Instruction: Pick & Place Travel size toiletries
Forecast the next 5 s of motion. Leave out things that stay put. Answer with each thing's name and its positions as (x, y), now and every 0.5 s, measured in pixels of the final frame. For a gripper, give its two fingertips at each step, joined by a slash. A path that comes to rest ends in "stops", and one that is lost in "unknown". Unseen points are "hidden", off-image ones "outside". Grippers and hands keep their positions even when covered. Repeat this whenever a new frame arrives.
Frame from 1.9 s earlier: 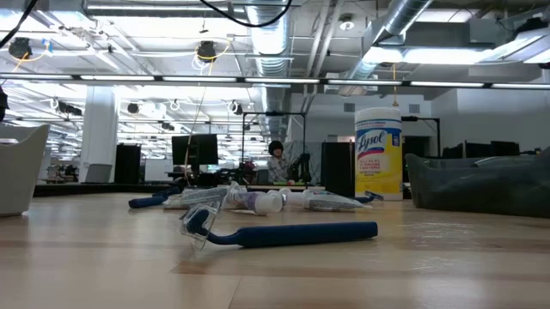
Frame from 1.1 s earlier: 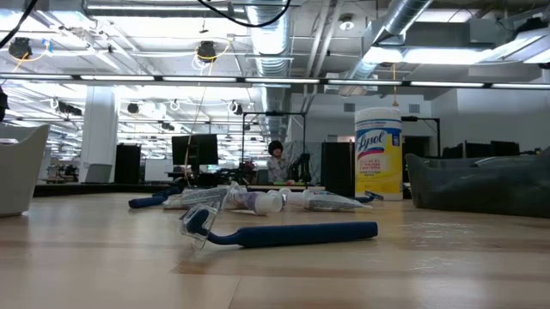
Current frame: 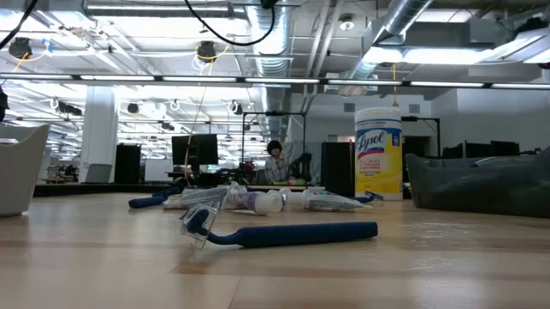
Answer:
gray toiletry bottle: hidden hidden hidden hidden hidden hidden hidden hidden hidden (457, 92) (471, 133)
robot's right gripper: outside outside outside outside outside outside outside outside (420, 12)/(425, 16) (489, 103)/(495, 103) (501, 137)/(510, 133)

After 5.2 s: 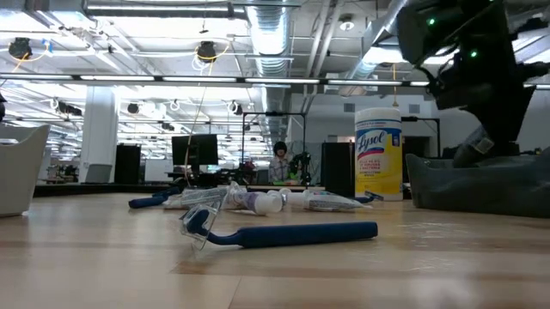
gray toiletry bottle: (476, 147) (463, 157) stops
blue disposable razor: (155, 199) (155, 199) (155, 199) (155, 199) (155, 199) (148, 199) (140, 199) (139, 135) hidden hidden hidden
robot's left gripper: outside outside (217, 24)/outside (169, 132)/(173, 114) (161, 152)/(175, 147) (134, 201)/(152, 204) (138, 209)/(141, 210) (164, 149)/(165, 149) outside outside outside
robot's right gripper: (500, 146)/(508, 142) (459, 139)/(475, 133) (418, 59)/(438, 69) (416, 43)/(435, 55) (411, 48)/(431, 59) (407, 46)/(427, 58) (409, 42)/(428, 55) (410, 42)/(427, 55) (410, 42)/(428, 55) (409, 44)/(427, 56) (407, 47)/(426, 59)

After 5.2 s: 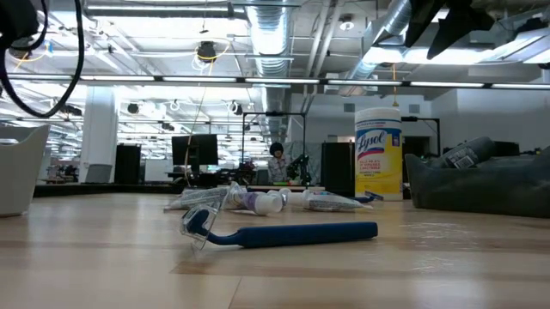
blue disposable razor: hidden hidden hidden hidden hidden (205, 174) (155, 37) hidden hidden hidden hidden
robot's left gripper: outside (158, 74)/(156, 51) (190, 155)/(207, 153) (192, 183)/(211, 183) (195, 199)/(207, 199) (212, 174)/(213, 174) (149, 46)/(149, 43) outside outside outside (131, 90)/(118, 73)

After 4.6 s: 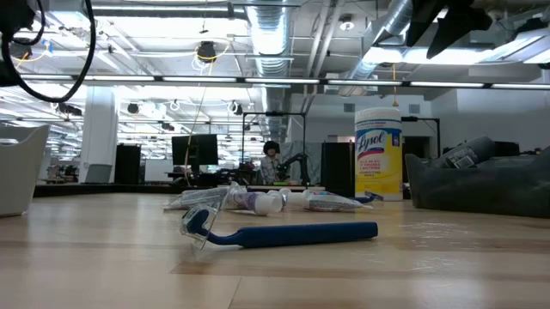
white toothpaste tube: (209, 194) (209, 194) (209, 194) (209, 194) (209, 194) (209, 194) (203, 194) (197, 195) (192, 195) stops
robot's left gripper: outside (173, 88)/(167, 75) (256, 123)/(259, 118) (275, 160)/(278, 158) (267, 188)/(270, 186) (253, 204)/(254, 204) (248, 207)/(248, 207) (239, 108)/(239, 108) (106, 7)/(106, 5) outside outside
robot's right gripper: (409, 46)/(426, 58) (409, 46)/(427, 58) (409, 46)/(427, 58) (410, 46)/(427, 58) (413, 46)/(429, 59) (414, 45)/(430, 58) (413, 45)/(429, 58) (409, 43)/(425, 56) (404, 40)/(420, 54) (398, 36)/(415, 52) (398, 36)/(415, 52)

